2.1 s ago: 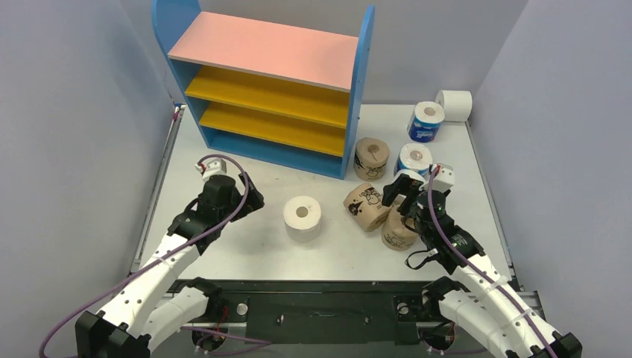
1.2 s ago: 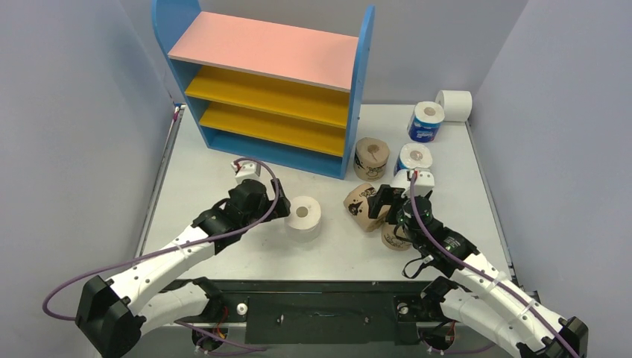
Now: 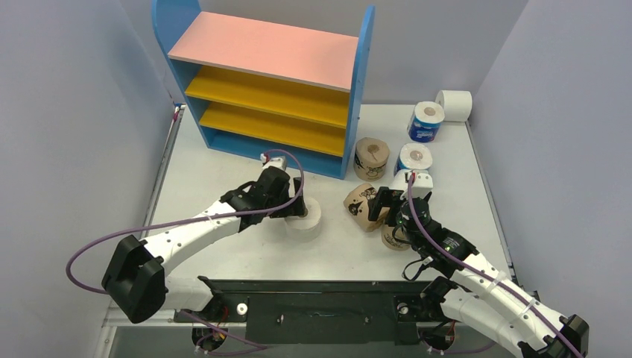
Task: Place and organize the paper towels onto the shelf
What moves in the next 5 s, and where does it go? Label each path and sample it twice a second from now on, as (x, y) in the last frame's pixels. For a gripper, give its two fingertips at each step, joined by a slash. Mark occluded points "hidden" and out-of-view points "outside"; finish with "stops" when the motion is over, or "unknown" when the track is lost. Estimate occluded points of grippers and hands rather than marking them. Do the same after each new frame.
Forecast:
plain white paper roll: (302, 218) (302, 218) (302, 218) (302, 218) (299, 199) (294, 167) (289, 134) (287, 110) (288, 108) stops
robot's left gripper: (280, 209)/(305, 208) (279, 213)/(304, 212) (281, 213)/(298, 212) (285, 213)/(297, 212) (283, 213)/(292, 213) (276, 185)/(285, 183) (266, 133)/(276, 129) (265, 108)/(275, 104) (268, 104)/(278, 100) (268, 97)/(278, 93) (268, 95)/(280, 89)

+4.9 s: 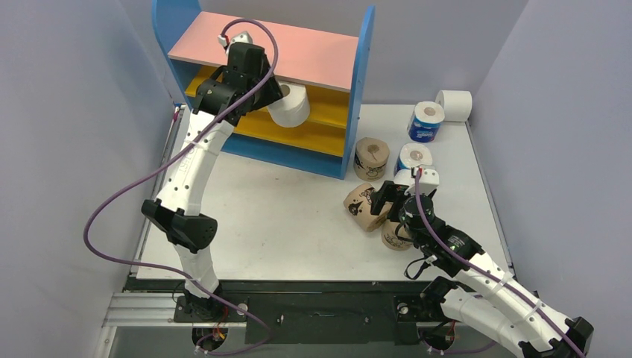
plain white paper roll: (288, 104) (289, 103) (292, 103) (294, 103) (294, 103) (294, 103) (294, 103) (294, 103) (295, 103) (302, 101) (312, 99)
robot's left gripper: (267, 96)/(279, 91) (269, 93)/(285, 85) (272, 94)/(291, 85) (274, 95)/(294, 85) (268, 95)/(293, 83) (260, 101)/(287, 90) (256, 116)/(282, 119) (267, 114)/(290, 119) (277, 106)/(298, 112) (284, 101)/(302, 106) (294, 98)/(312, 103)

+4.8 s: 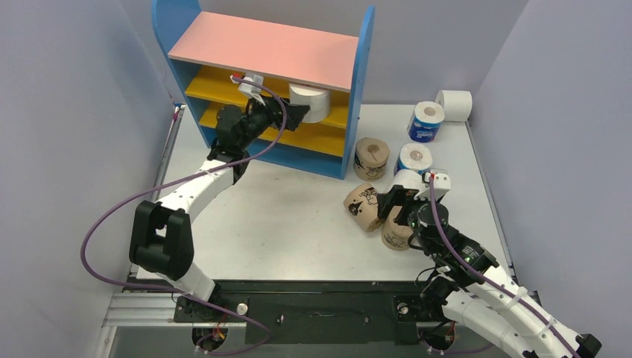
plain white paper roll: (310, 100) (316, 97) (323, 95) (329, 94) stops
robot's left gripper: (292, 99)/(309, 105) (296, 96)/(314, 101) (303, 92)/(322, 97) (311, 90)/(329, 96) (314, 90)/(332, 97) (313, 91)/(332, 98) (282, 106)/(302, 106) (243, 152)/(264, 141) (240, 187)/(260, 174) (245, 218)/(261, 202) (267, 226)/(283, 212)
robot's right gripper: (378, 195)/(403, 198) (378, 195)/(404, 197) (378, 195)/(404, 198) (379, 196)/(404, 199) (379, 196)/(404, 199) (379, 196)/(404, 199) (378, 195)/(403, 198) (363, 167)/(389, 173) (367, 143)/(392, 151) (416, 157)/(437, 173) (408, 197)/(428, 210)

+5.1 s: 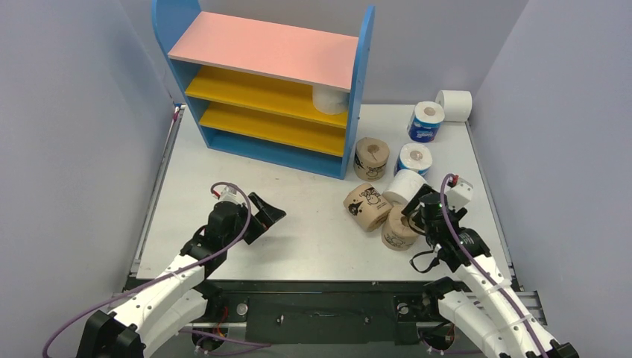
brown-wrapped paper roll: (401, 227) (401, 227) (401, 227) (396, 225) (372, 211) (328, 206) (295, 214) stops
robot's left gripper: (269, 226)/(285, 213) (276, 223)/(291, 210) (279, 226)/(294, 213) (279, 226)/(294, 214) (272, 221)/(288, 209) (249, 216)/(267, 203) (244, 219)/(263, 206) (247, 218)/(266, 205) (249, 220)/(268, 207) (247, 219)/(266, 205) (269, 212)/(290, 203)
robot's right gripper: (411, 204)/(430, 217) (413, 214)/(427, 225) (405, 221)/(418, 230) (410, 225)/(417, 229) (409, 201)/(416, 204) (330, 200)/(338, 199) (299, 205)/(306, 204) (300, 210)/(306, 208) (295, 213)/(311, 209) (305, 197)/(329, 194) (353, 210)/(378, 212)

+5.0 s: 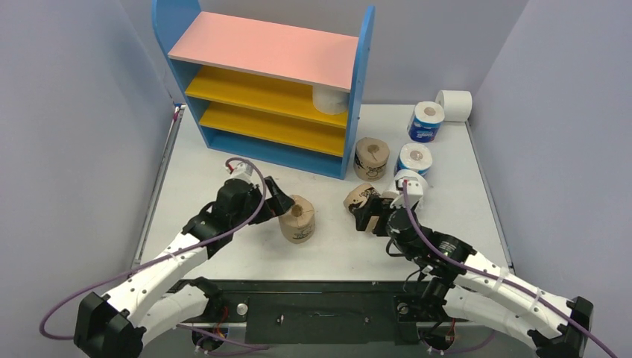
brown-wrapped paper roll: (296, 219) (296, 219) (296, 219) (297, 219) (297, 219) (299, 208) (303, 176) (303, 142) (304, 142) stops
robot's left gripper: (272, 209)/(294, 201) (269, 204)/(293, 199) (275, 208)/(294, 205) (280, 212)/(295, 210) (284, 213)/(294, 212) (284, 212)/(292, 212) (287, 167)/(294, 166) (289, 136)/(296, 134) (290, 137)/(296, 135) (288, 133)/(295, 131) (293, 128)/(302, 124)
robot's right gripper: (355, 210)/(379, 212) (362, 210)/(386, 212) (363, 211)/(387, 214) (364, 211)/(387, 214) (365, 213)/(388, 216) (367, 212)/(391, 215) (370, 213)/(394, 216) (372, 211)/(397, 213) stops

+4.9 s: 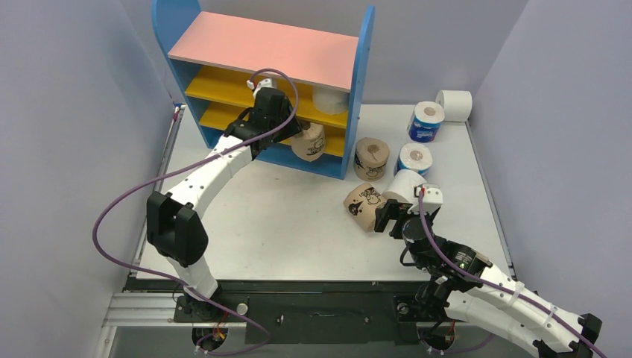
brown-wrapped paper roll: (307, 139) (312, 141) (316, 142) (319, 143) (321, 143) (319, 144) (317, 148) (313, 169) stops
robot's left gripper: (292, 129)/(301, 124) (296, 132)/(310, 125) (300, 134)/(315, 127) (304, 136)/(321, 127) (304, 137)/(322, 127) (302, 137)/(321, 127) (298, 123)/(317, 111) (290, 124)/(309, 112) (277, 170)/(299, 161) (287, 176)/(308, 169) (296, 165)/(315, 159)

